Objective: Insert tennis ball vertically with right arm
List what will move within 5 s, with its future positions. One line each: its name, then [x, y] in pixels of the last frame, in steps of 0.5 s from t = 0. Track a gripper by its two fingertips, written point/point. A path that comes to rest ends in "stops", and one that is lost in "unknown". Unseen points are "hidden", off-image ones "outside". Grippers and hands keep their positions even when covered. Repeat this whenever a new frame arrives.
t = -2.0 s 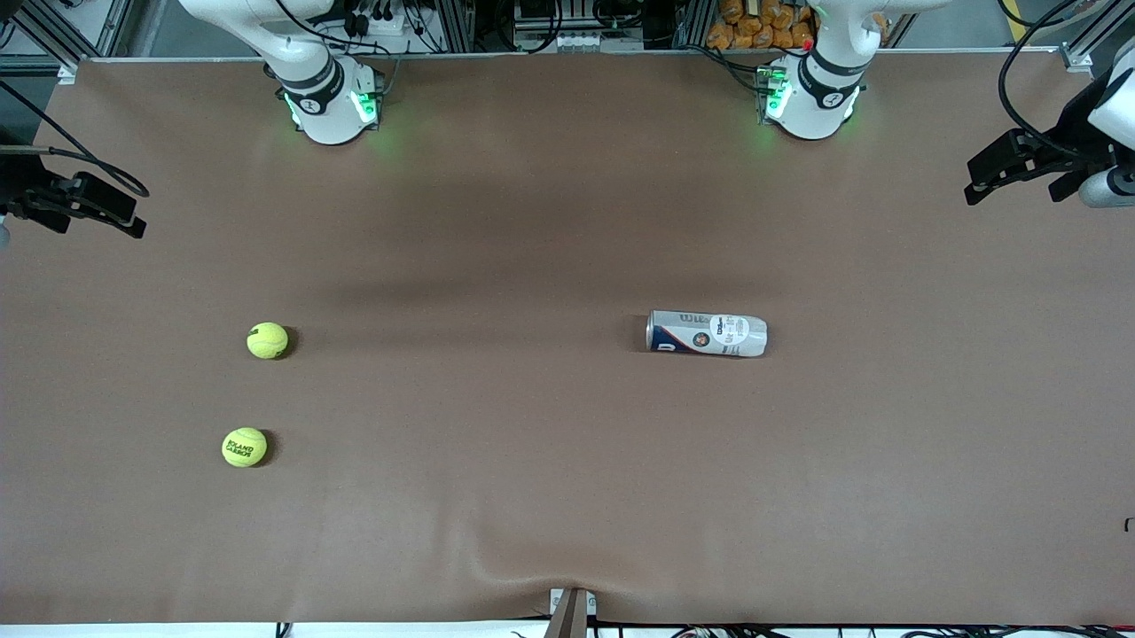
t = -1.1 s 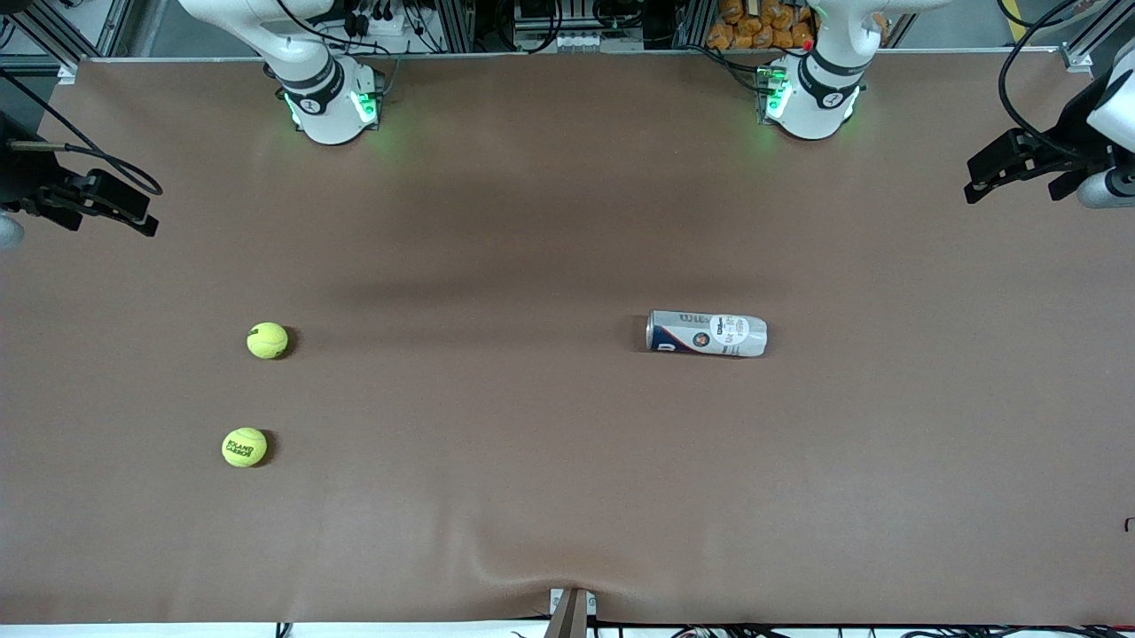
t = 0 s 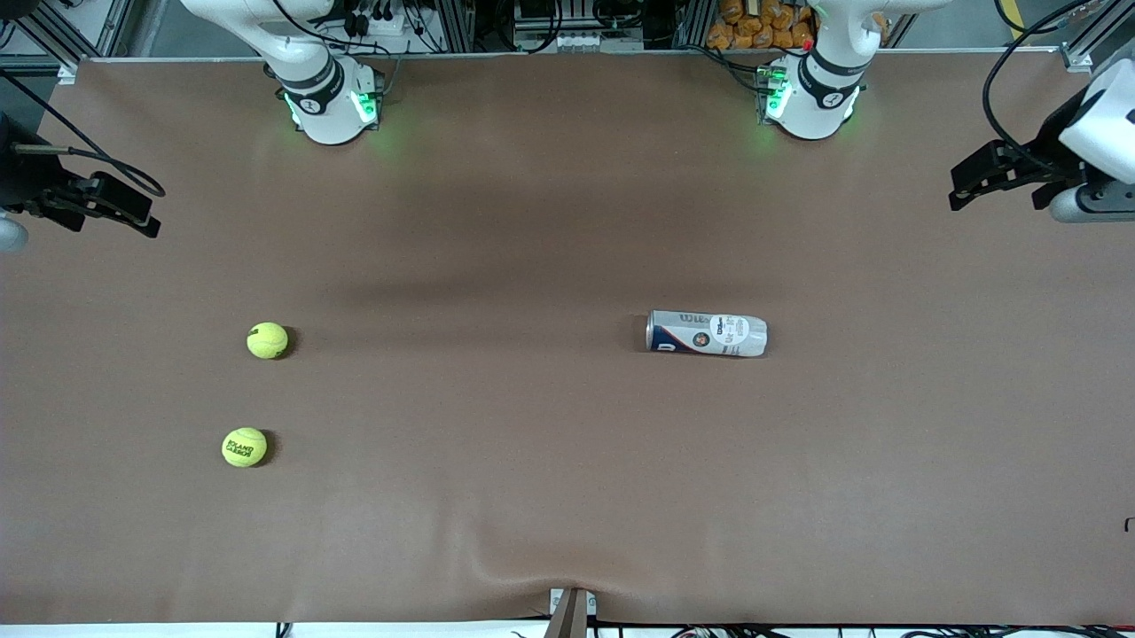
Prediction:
robot's left gripper: [955, 205]/[1031, 202] [916, 208]/[992, 210] [854, 214]/[924, 233] [832, 242]/[888, 275] [774, 248]/[817, 289] [750, 278]/[775, 323] [741, 299]/[751, 346] [741, 307]/[741, 354] [736, 309]/[735, 355] stops

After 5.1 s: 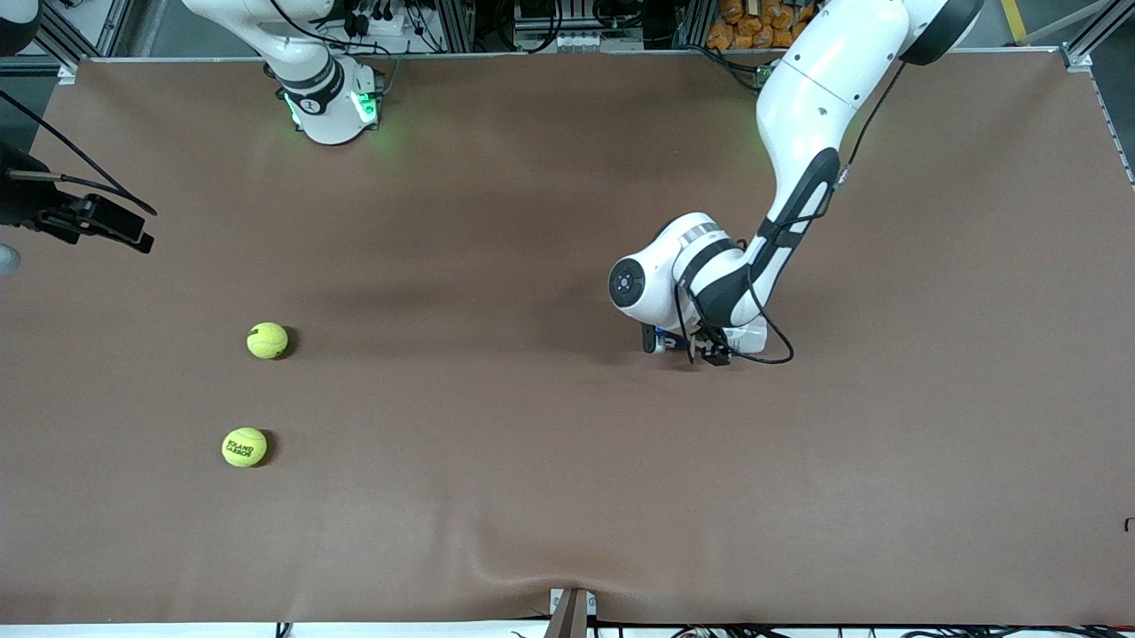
white and blue tennis ball can: [704, 333] [704, 333] [704, 333] [704, 333] [703, 333] [697, 333] [680, 333] [635, 331] [560, 345] [518, 365] [518, 372]
robot's left gripper: [728, 306]/[733, 350] [726, 305]/[731, 349] [726, 305]/[731, 349] [729, 308]/[733, 351] [729, 310]/[733, 349] [728, 314]/[732, 350] [718, 316]/[721, 352] [654, 312]/[659, 350] [574, 339]/[583, 379] [523, 364]/[542, 403] [514, 369]/[536, 405]
robot's right gripper: [81, 238]/[148, 246] [82, 238]/[148, 246] [82, 238]/[149, 246] [83, 239]/[149, 247] [86, 241]/[152, 248] [89, 243]/[155, 250] [90, 248]/[156, 255] [101, 259]/[165, 267] [140, 285]/[194, 296] [200, 324]/[248, 333] [234, 341]/[278, 348]

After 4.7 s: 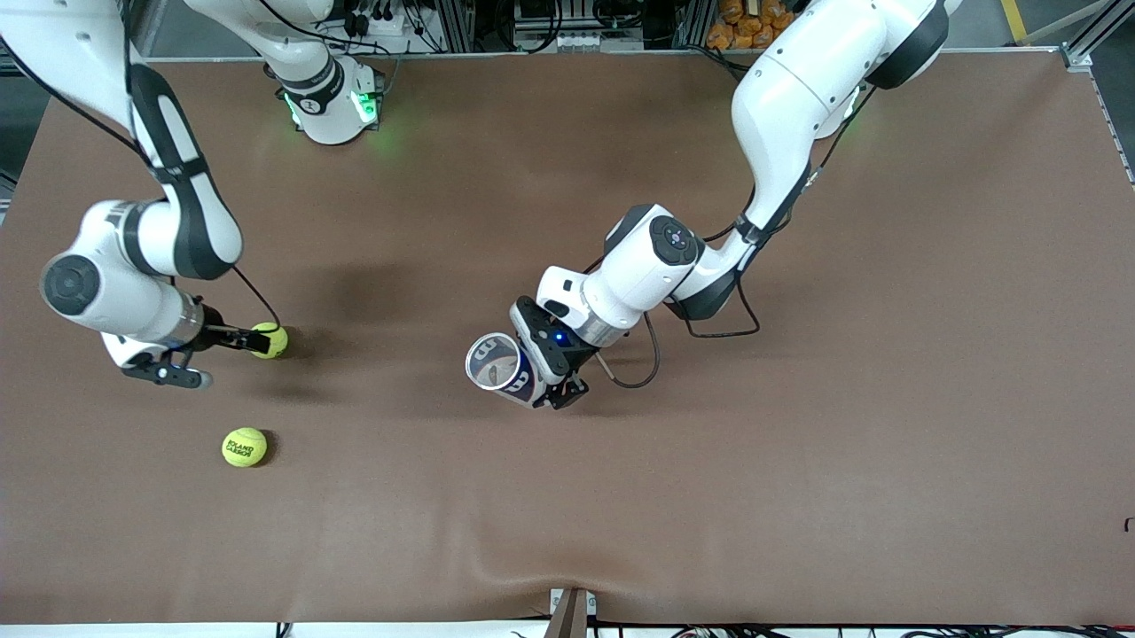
white and blue tennis ball can: [513, 370] [522, 373] [531, 375] stops
yellow tennis ball: [268, 340] [267, 341] [266, 342] [300, 342] [347, 342] [394, 342] [437, 350] [478, 359] [520, 369] [531, 375] [536, 381]
robot's right gripper: [217, 338]/[263, 347] [241, 336]/[284, 343] [253, 337]/[289, 343] [225, 336]/[259, 341] [252, 313]/[289, 322] [374, 327]/[406, 347] [478, 356]/[505, 381] [518, 344]/[544, 369] [513, 341]/[545, 372] [477, 350]/[513, 389] [242, 398]/[285, 429]

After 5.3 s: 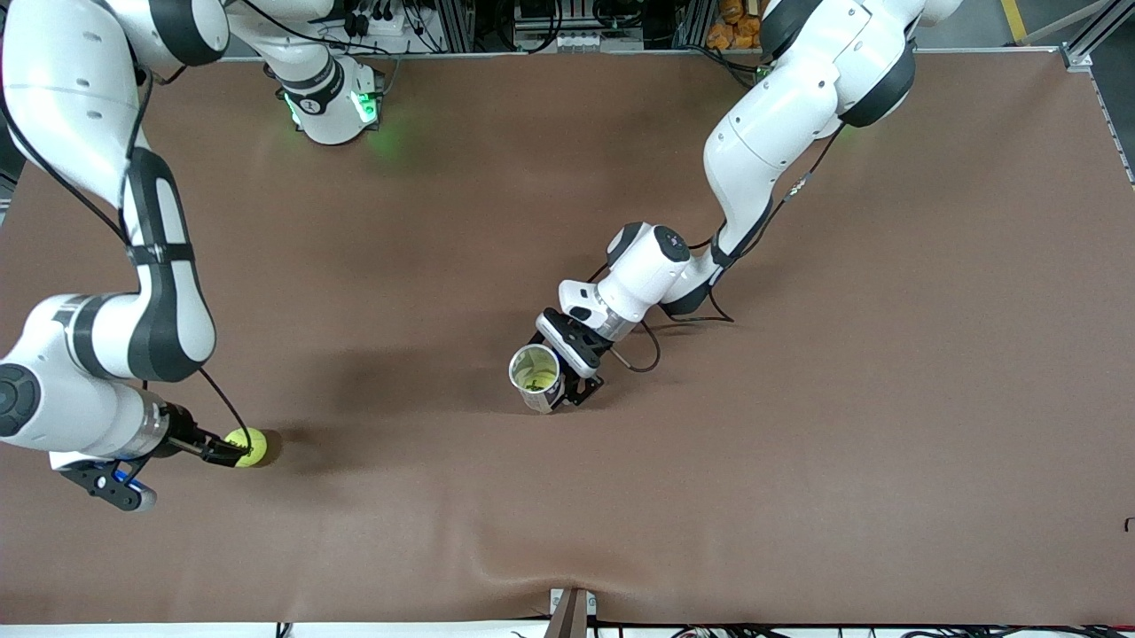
yellow tennis ball with black logo: [245, 447] [247, 447] [248, 447] [281, 426] [354, 398] [441, 377] [520, 359] [529, 364] [536, 369] stops
robot's right gripper: [194, 430]/[238, 454] [221, 440]/[265, 459] [234, 439]/[272, 455] [246, 433]/[277, 446] [342, 369]/[372, 390] [430, 338]/[457, 364] [511, 353]/[536, 379] [514, 358]/[539, 383] [510, 350]/[546, 386] [440, 369]/[477, 407] [290, 349]/[339, 376]

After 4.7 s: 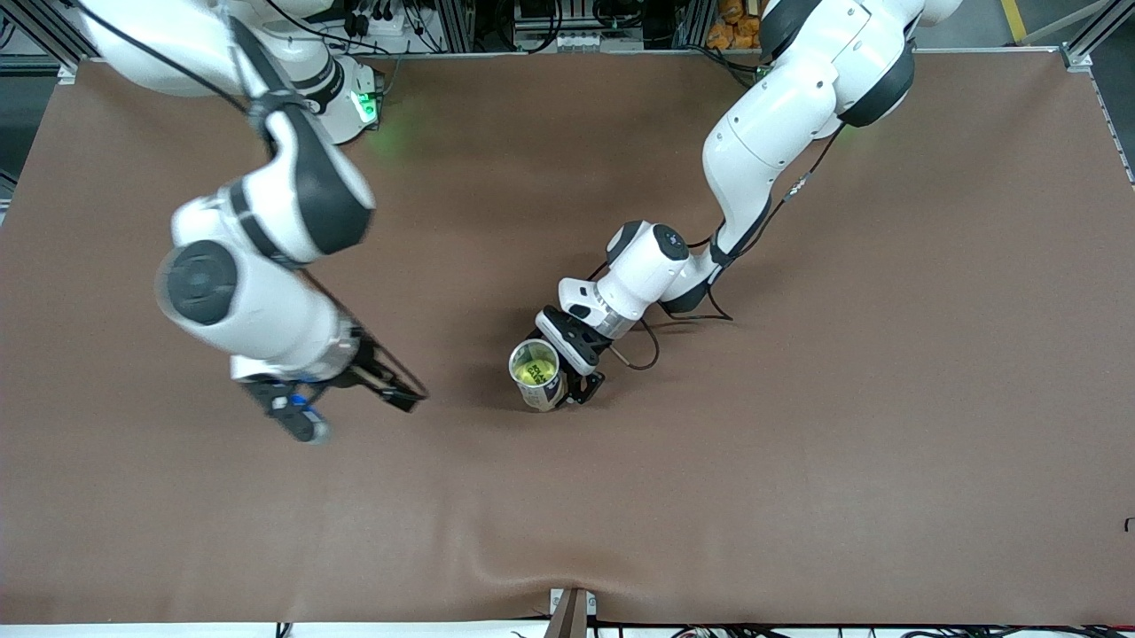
robot's left gripper: [525, 370]/[556, 406] [546, 360]/[577, 395] [580, 354]/[613, 388] [636, 364]/[673, 399] [700, 364]/[746, 393] [730, 351]/[784, 371] [770, 330]/[832, 346] [821, 286]/[892, 300] [889, 266]/[964, 273] [952, 247]/[1031, 249] [923, 190]/[999, 192]
robot's right gripper: [369, 363]/[412, 397] [262, 337]/[314, 358] [240, 312]/[298, 324] [185, 295]/[250, 296] [100, 239]/[171, 239] [63, 207]/[141, 206] [60, 232]/[135, 232] [64, 236]/[136, 240] [85, 236]/[157, 240] [85, 238]/[157, 240] [76, 235]/[149, 238]

